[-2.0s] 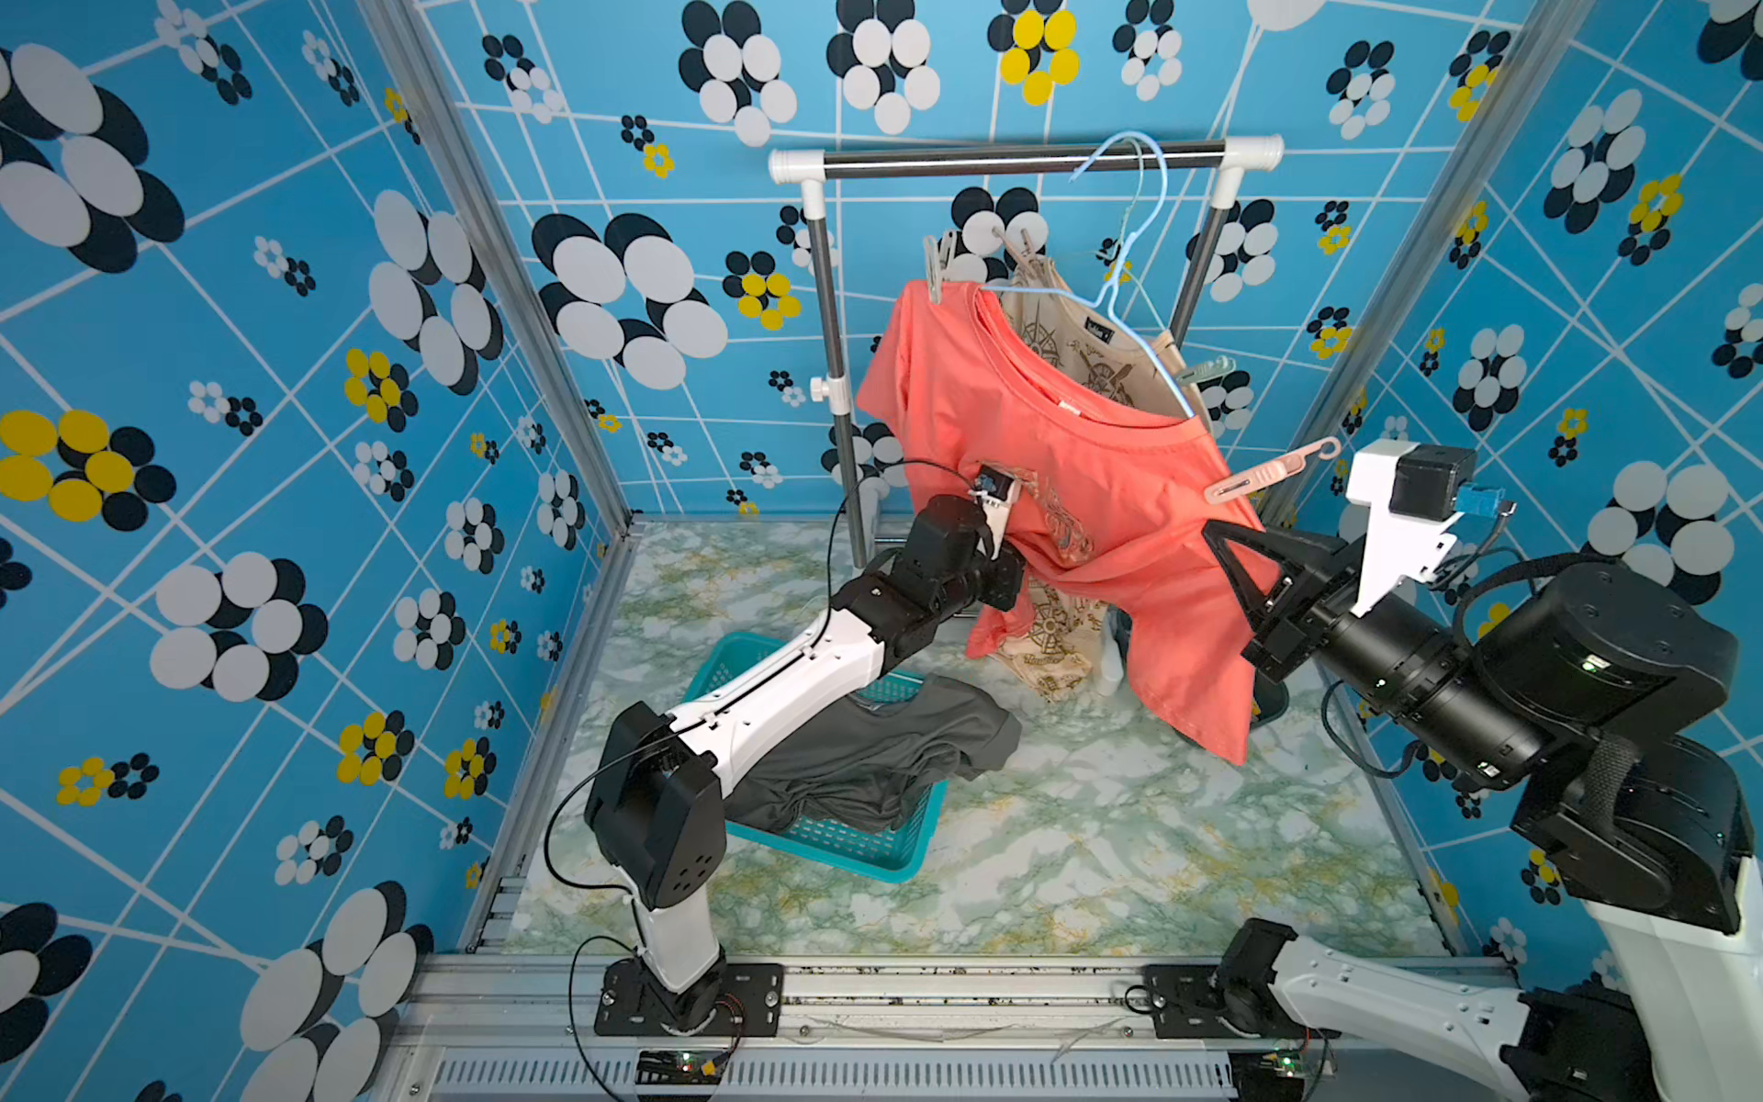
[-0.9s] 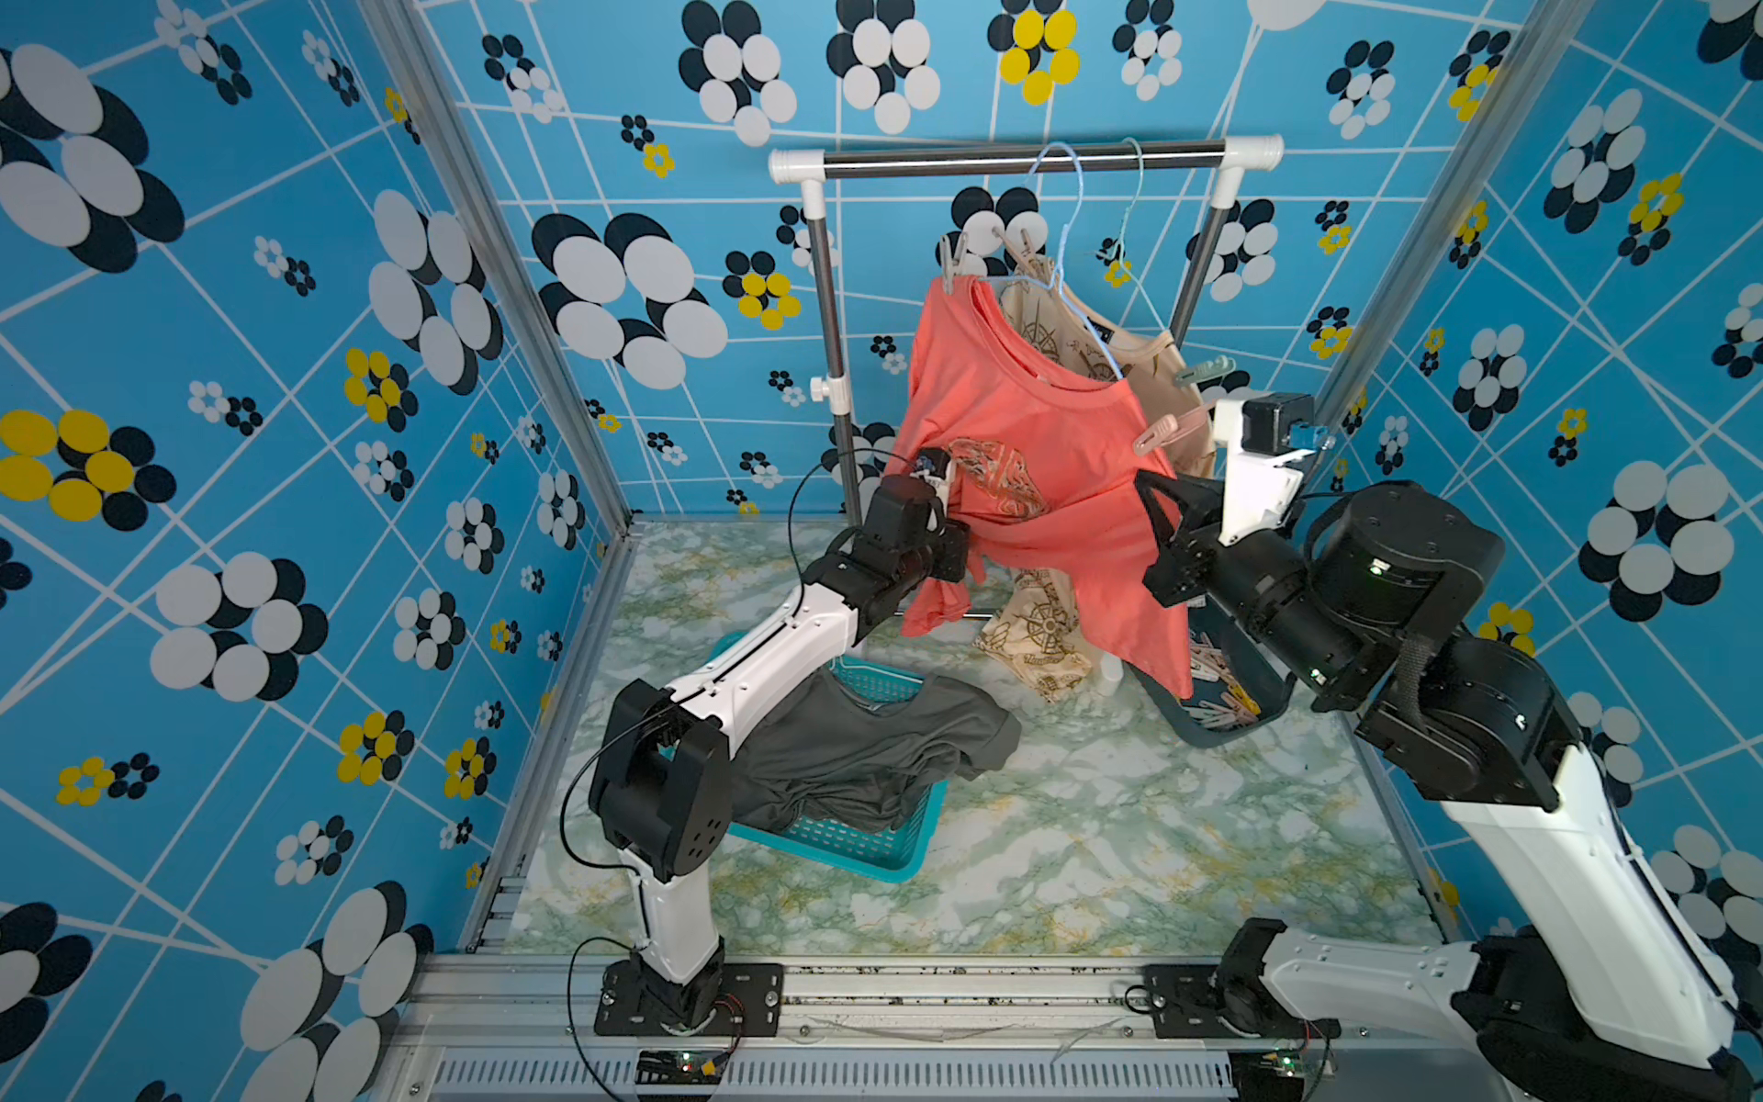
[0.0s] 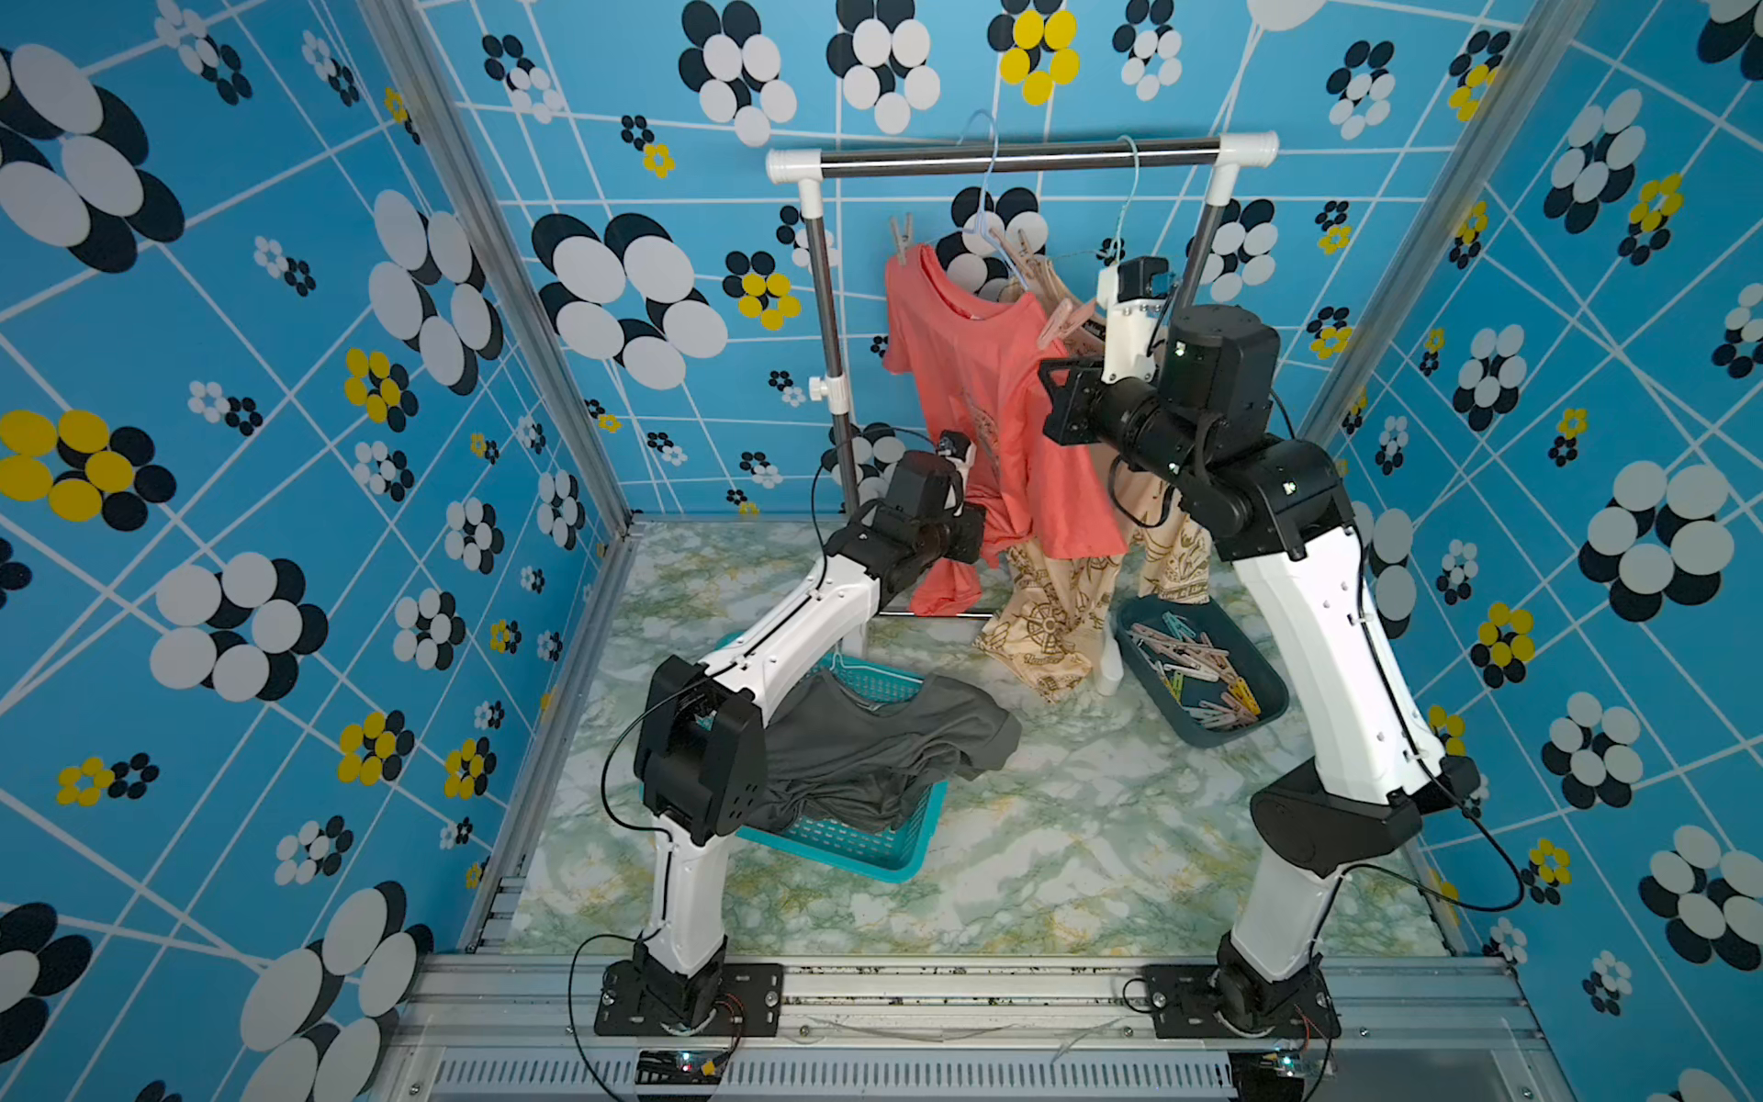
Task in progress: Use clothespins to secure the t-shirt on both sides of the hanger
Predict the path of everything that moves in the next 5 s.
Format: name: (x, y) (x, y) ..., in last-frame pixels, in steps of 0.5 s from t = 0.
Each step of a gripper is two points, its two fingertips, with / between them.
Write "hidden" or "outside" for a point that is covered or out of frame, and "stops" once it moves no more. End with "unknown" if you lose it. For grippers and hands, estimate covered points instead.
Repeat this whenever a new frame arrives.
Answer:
coral t-shirt: (997, 419) (946, 450) (957, 462) (951, 463) (942, 463) (964, 455) (1025, 463) stops
light blue hanger: (983, 248) (950, 279) (948, 281) (948, 281) (948, 281) (992, 270) (1050, 273) stops
pink clothespin: (1058, 322) (1040, 351) (1044, 350) (1039, 353) (1033, 355) (1085, 347) (1127, 364) stops
gray clothespin: (901, 240) (852, 263) (856, 257) (854, 255) (851, 253) (906, 248) (972, 242) stops
robot's left gripper: (971, 512)/(974, 513) (952, 548)/(965, 551) (878, 561)/(944, 579) (784, 599)/(861, 618) (714, 651)/(791, 661) (719, 653)/(795, 661) (721, 653)/(796, 661) (715, 655)/(794, 663) (732, 678)/(797, 684) (796, 686)/(840, 689) (823, 635)/(863, 635)
robot's right gripper: (1043, 367)/(1045, 367) (1012, 400)/(1034, 399) (1082, 423)/(1122, 421) (1090, 397)/(1131, 394) (1021, 405)/(1034, 404) (1076, 396)/(1077, 396) (1102, 402)/(1127, 401) (1195, 526)/(1235, 524) (1103, 687)/(1127, 687) (1057, 698)/(1080, 697) (1060, 704)/(1084, 704)

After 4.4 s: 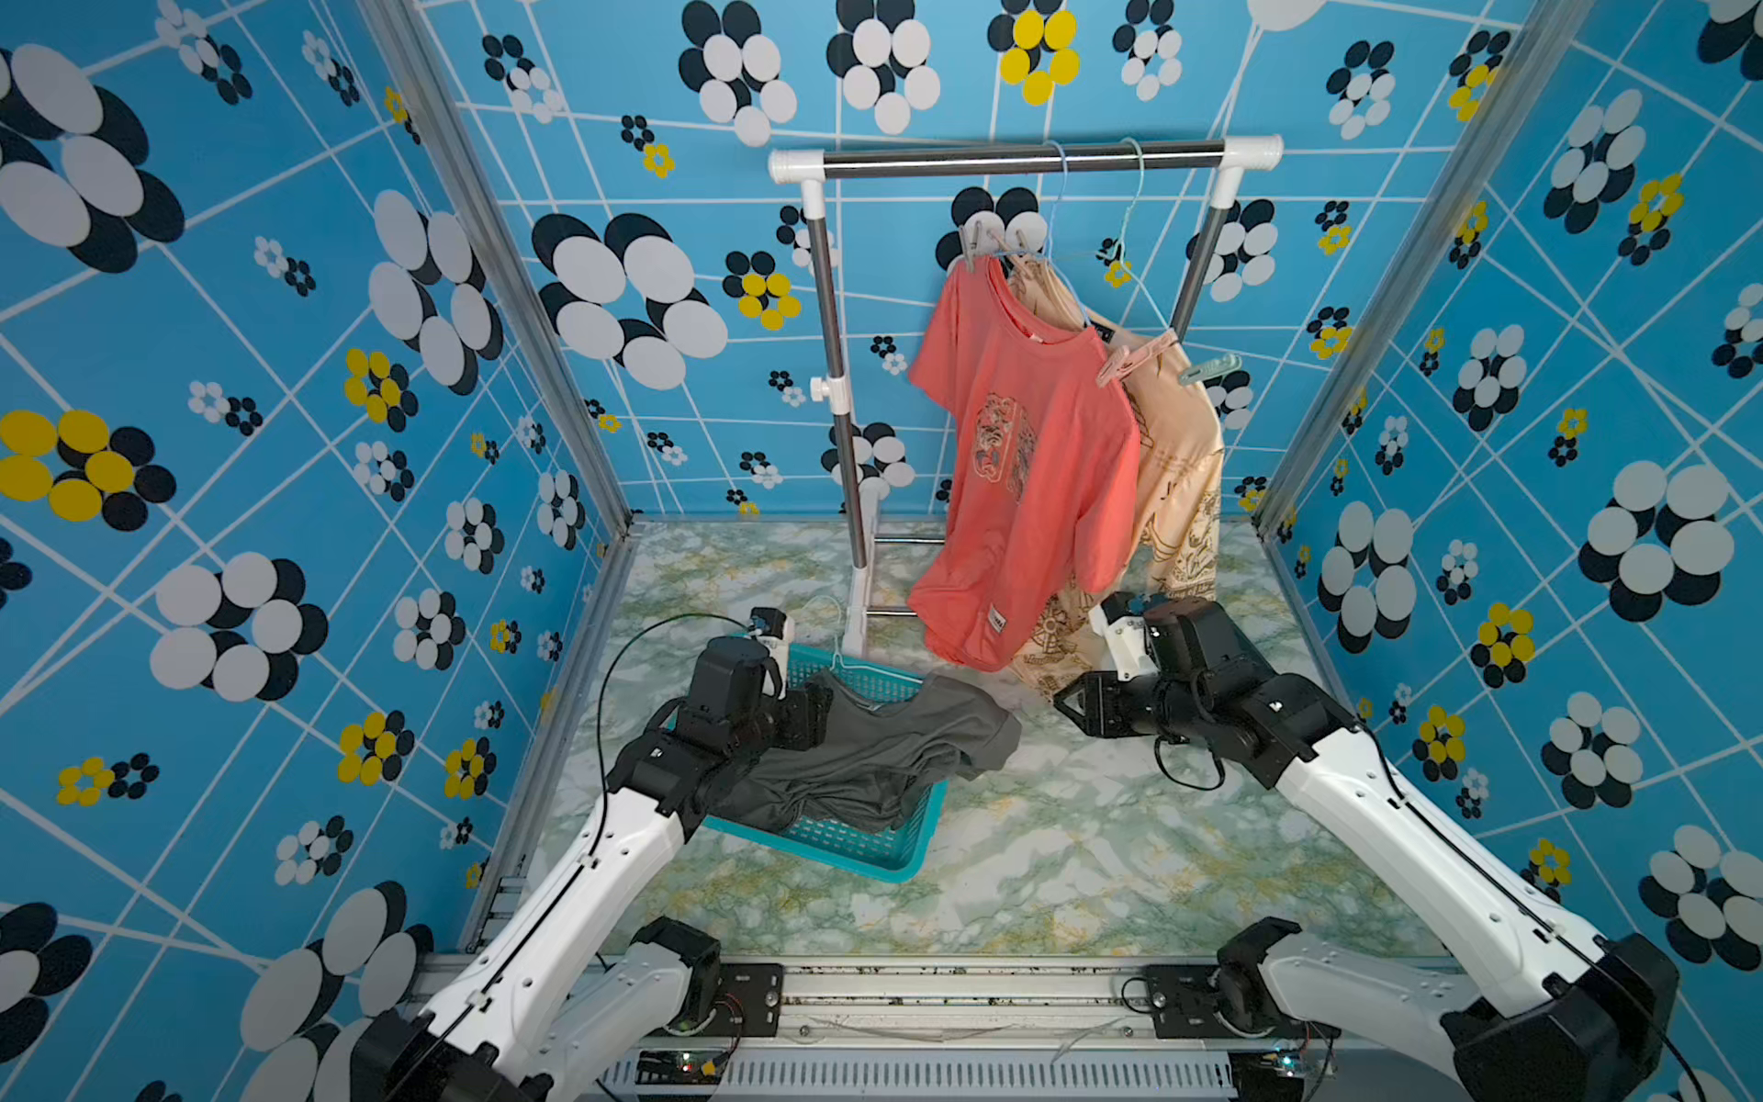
dark gray t-shirt: (849, 747) (850, 746) (851, 744) (847, 732) (837, 722) (832, 725) (854, 741) (842, 719) (835, 713) (837, 732) (835, 755)
mint green hanger: (835, 700) (838, 695) (841, 691) (839, 654) (807, 617) (788, 612) (804, 631) (799, 586) (794, 577) (789, 622) (790, 672)
robot's left gripper: (783, 689)/(832, 694) (817, 644)/(866, 644) (832, 623)/(862, 622) (845, 594)/(849, 594) (798, 556)/(803, 557) (784, 551)/(788, 553) (816, 564)/(821, 567) (819, 535)/(824, 538) (802, 462)/(808, 465) (785, 525)/(791, 527) (811, 656)/(815, 657)
robot's right gripper: (1056, 701)/(1078, 700) (1061, 704)/(1085, 703) (1061, 704)/(1085, 702) (1050, 690)/(1074, 685) (1002, 649)/(1025, 625) (958, 662)/(973, 628) (904, 684)/(906, 675) (901, 656)/(902, 655) (928, 643)/(934, 621) (998, 680)/(1024, 633) (1101, 654)/(1138, 640)

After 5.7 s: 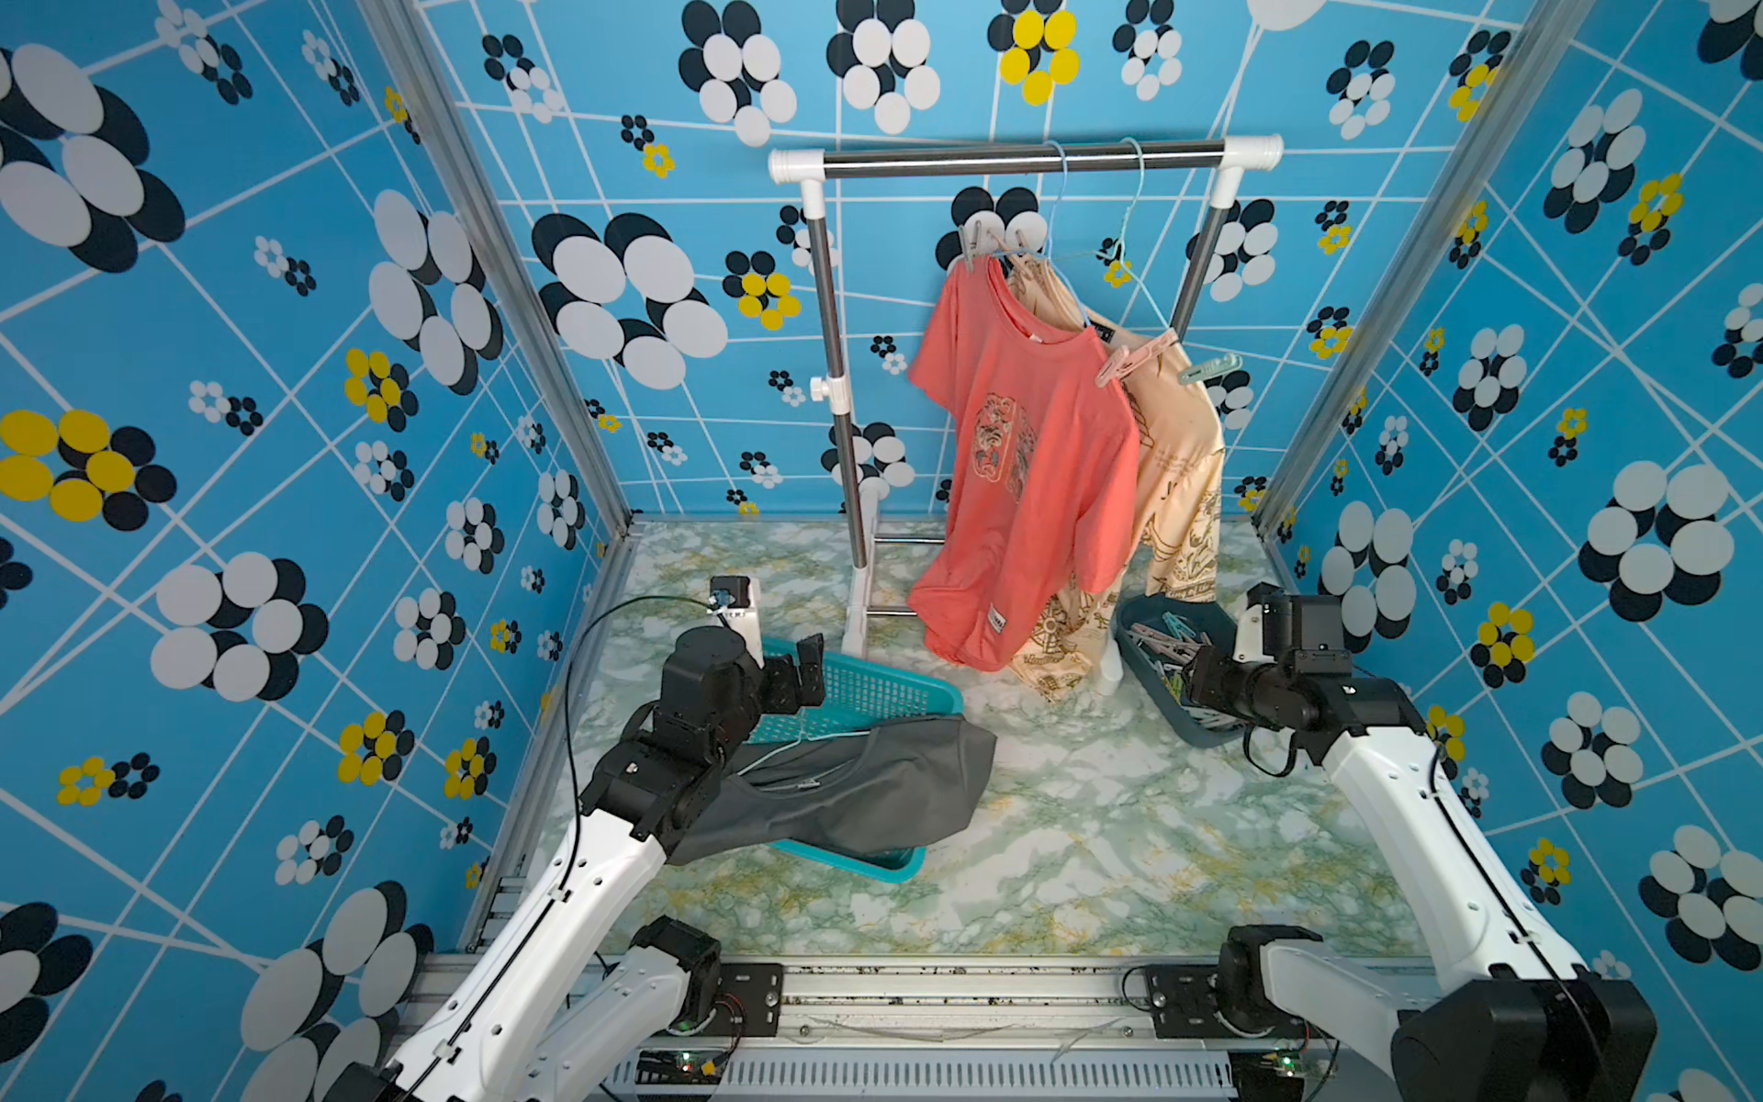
robot's left gripper: (744, 638)/(820, 639) (782, 627)/(834, 630) stops
robot's right gripper: (1185, 672)/(1220, 683) (1200, 672)/(1218, 680) (1172, 680)/(1193, 691) (1176, 678)/(1179, 680) (1199, 653)/(1203, 655) (1173, 659)/(1194, 670) (1155, 629)/(1171, 641) (1155, 626)/(1170, 638) (1156, 623)/(1167, 633) (1160, 625)/(1160, 625) (1181, 611)/(1181, 611)

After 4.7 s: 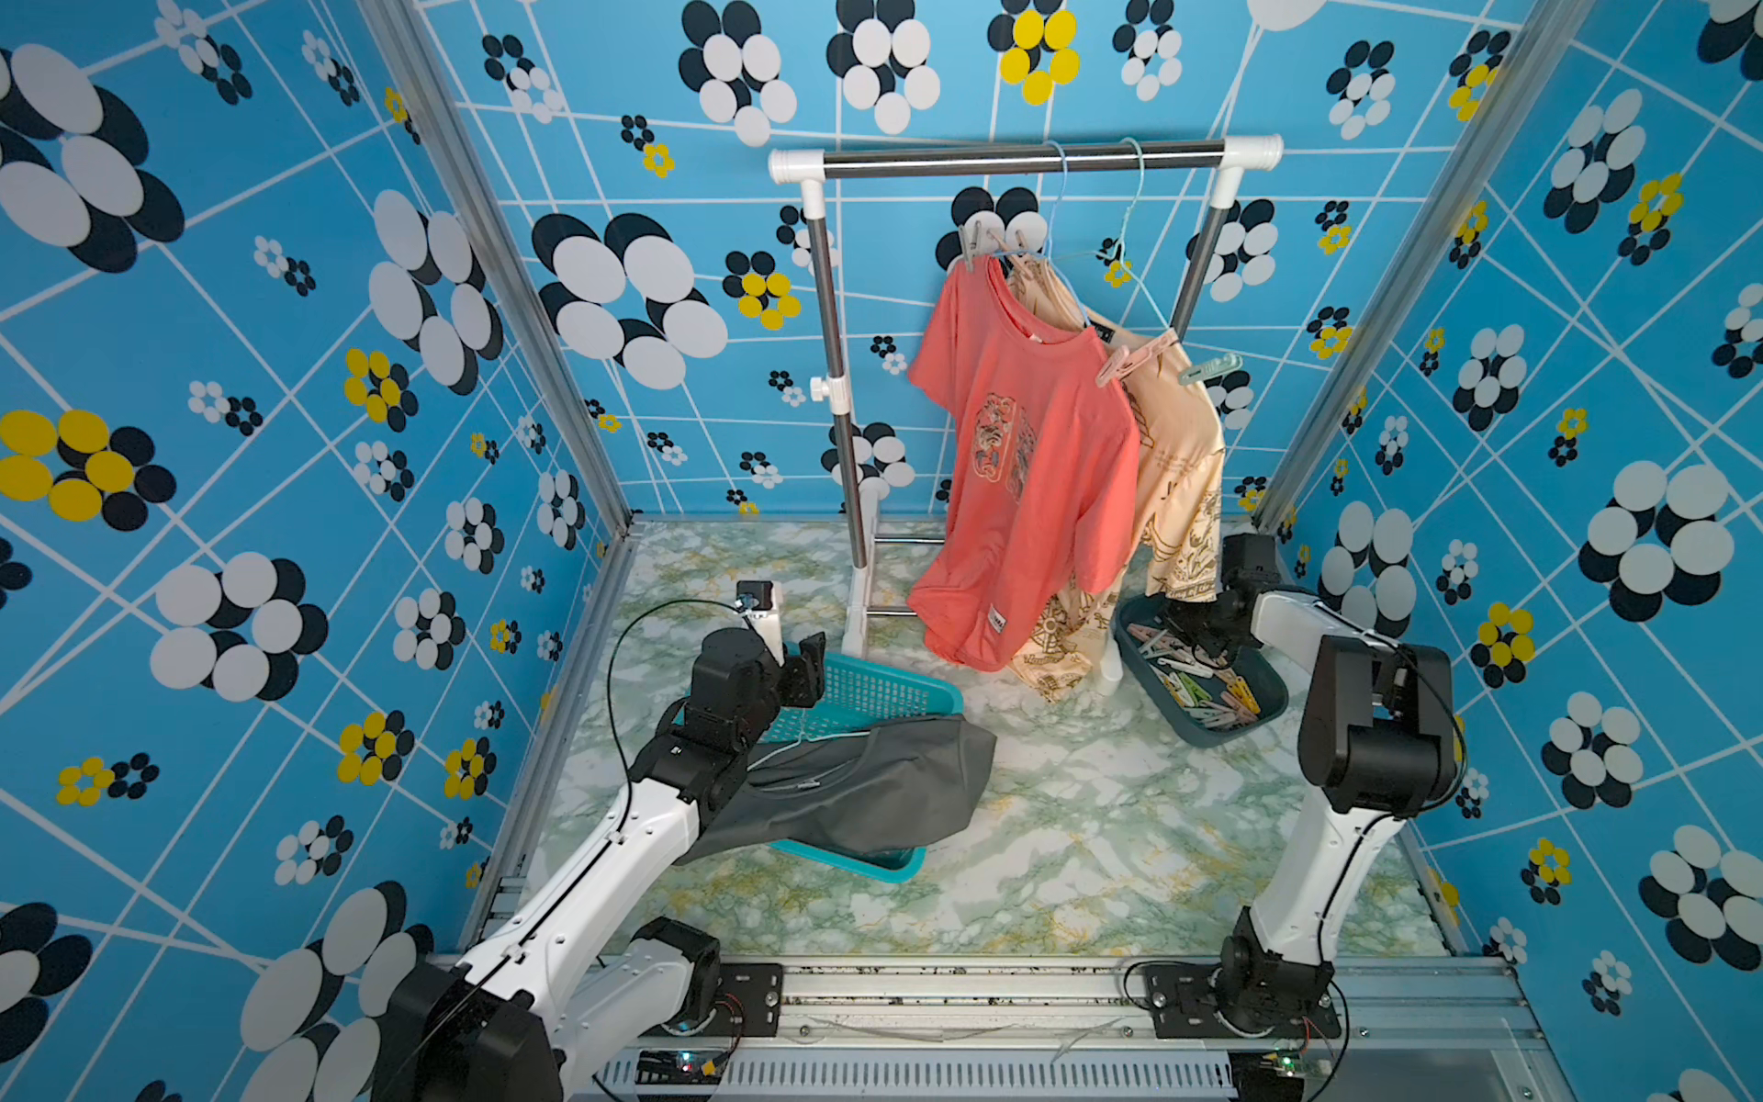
mint green clothespin: (1193, 664) (1197, 657) (1148, 768) (1131, 806) (1129, 810) (1129, 807) (1123, 788) (1116, 735) (1106, 693) (1097, 676) (1099, 671)
robot's left gripper: (778, 635)/(823, 637) (775, 630)/(821, 632) (775, 628)/(821, 630) (774, 628)/(821, 630) (773, 625)/(820, 628) (774, 627)/(822, 630) (773, 626)/(823, 629) (832, 635)/(891, 646) (982, 671)/(1023, 693) (1063, 686)/(1085, 699) (1090, 666)/(1110, 675)
robot's right gripper: (1164, 621)/(1164, 622) (1199, 616)/(1200, 617) (1136, 749)/(1137, 749) (1116, 782)/(1134, 785) (1128, 793)/(1161, 799) (1123, 803)/(1144, 809) (1116, 794)/(1131, 799) (1110, 711)/(1120, 717) (1115, 665)/(1122, 671) (1106, 651)/(1109, 658) (1109, 643)/(1111, 649)

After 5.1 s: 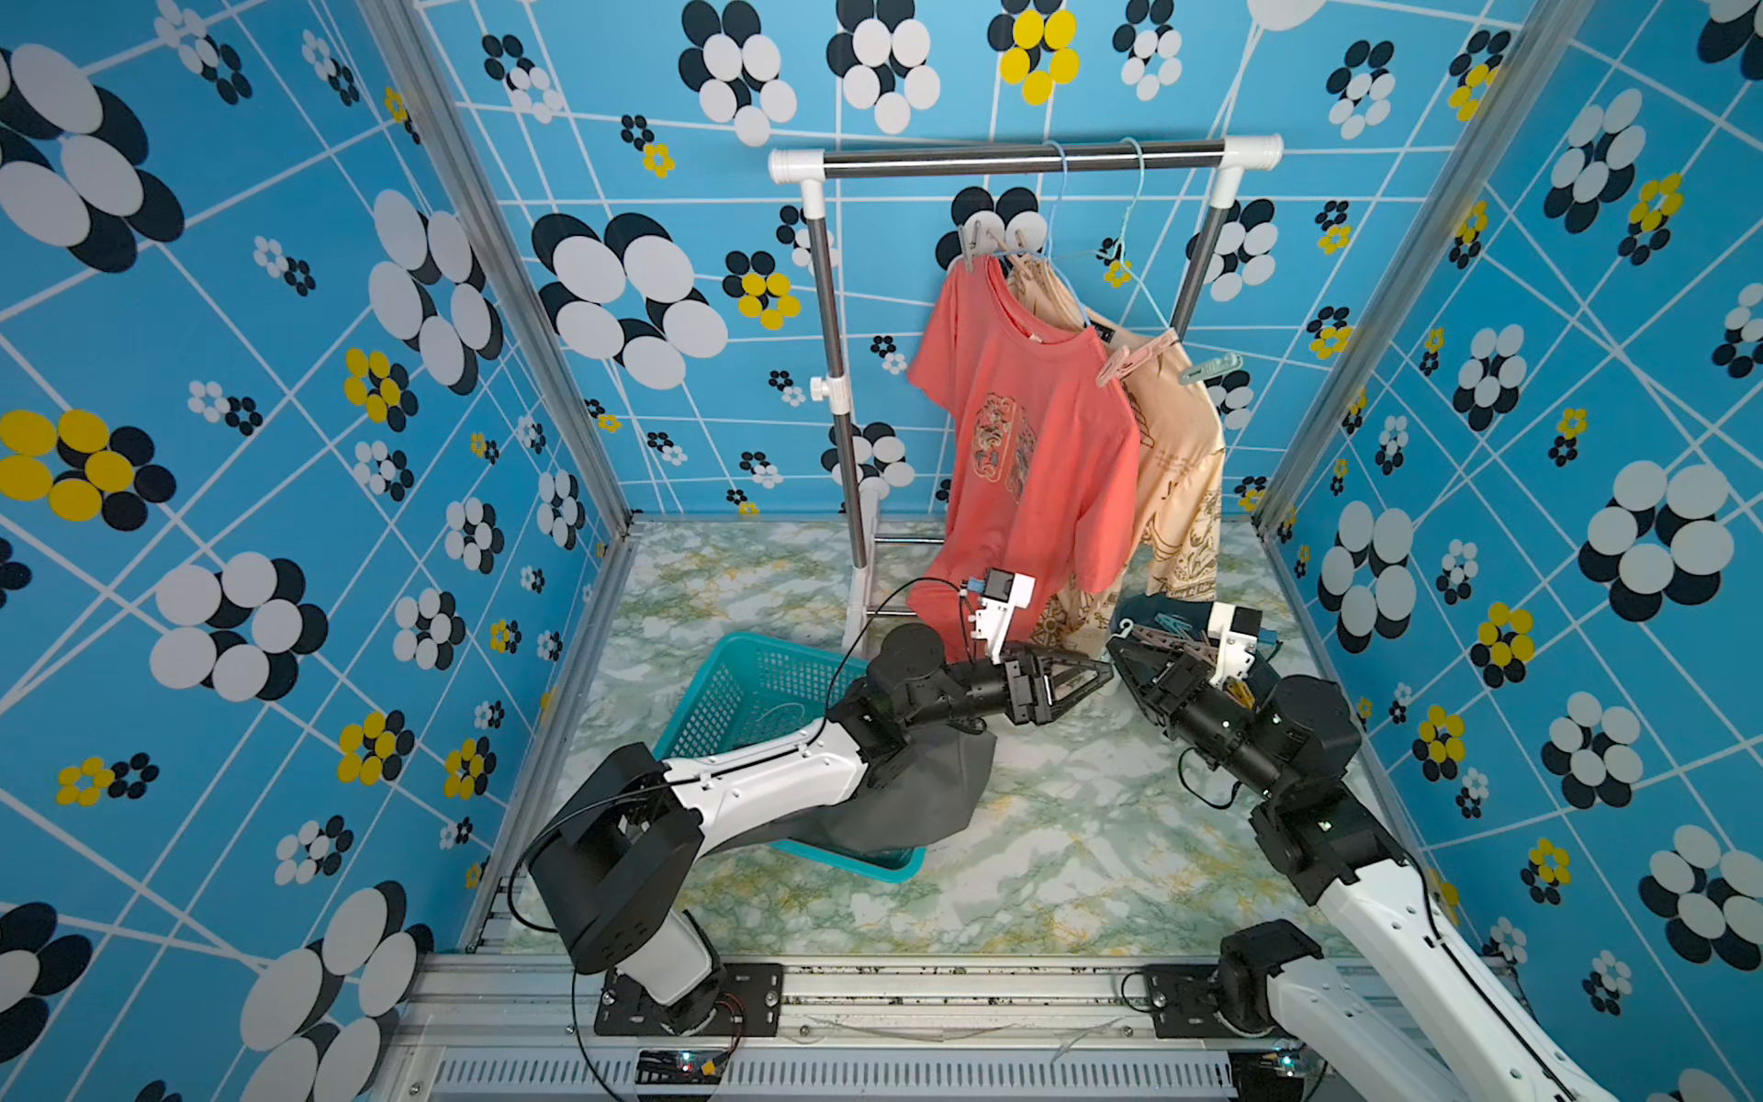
mint green clothespin: (1099, 669) (1102, 667) (1102, 667) (1106, 661) (1114, 637) (1114, 643) (1108, 652) (1102, 658) stops
robot's left gripper: (1089, 662)/(1111, 672) (1072, 658)/(1098, 664) (1097, 674)/(1117, 675) (1107, 666)/(1120, 665) (1110, 660)/(1116, 659) (1112, 665)/(1117, 664) (1094, 679)/(1101, 681) (1089, 687)/(1095, 690) (1080, 676)/(1092, 682) (993, 634)/(1028, 637) (831, 648)/(870, 644)

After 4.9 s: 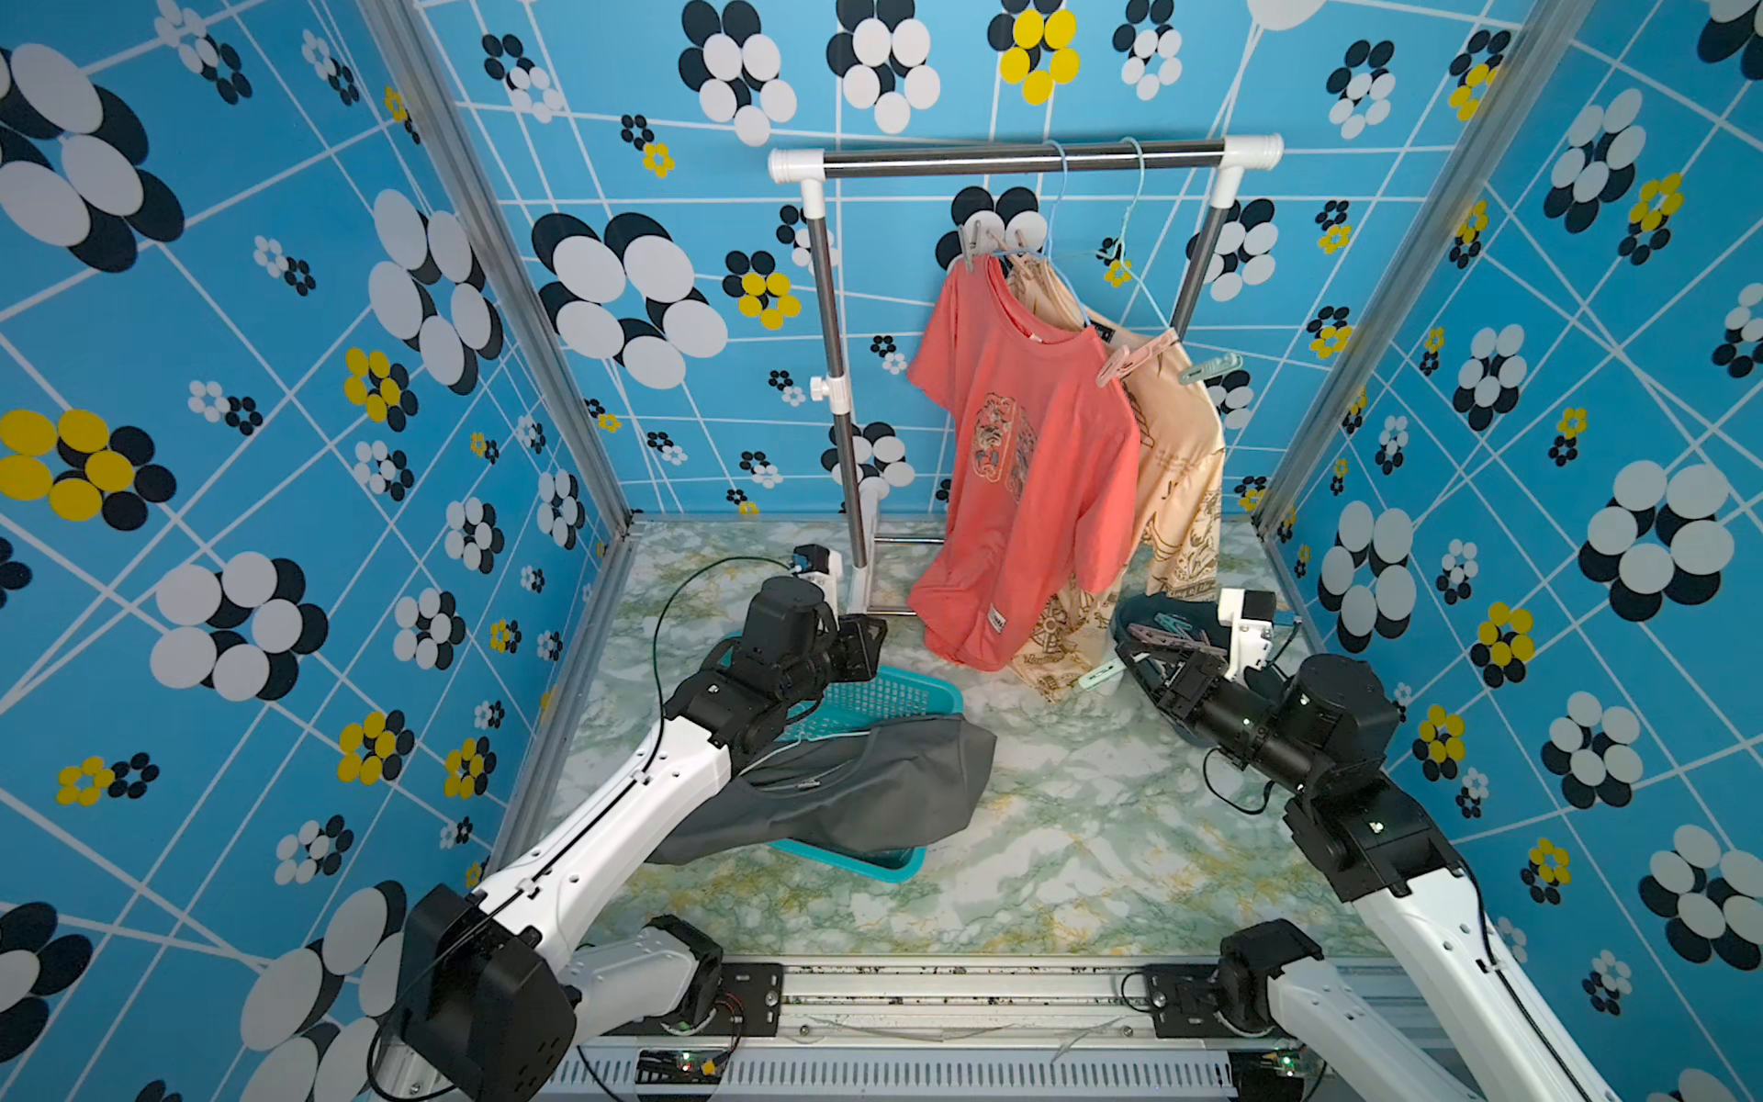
mint green hanger: (793, 744) (793, 744) (793, 744) (791, 724) (789, 704) (790, 699) (802, 747) stops
robot's left gripper: (863, 628)/(885, 626) (767, 711)/(834, 698) (793, 730)/(817, 723) (796, 685)/(800, 684) (792, 635)/(796, 634) (795, 611)/(799, 611) (786, 606)/(845, 608) (790, 675)/(847, 665) (723, 734)/(795, 718) (753, 751)/(823, 756) (769, 732)/(823, 744)

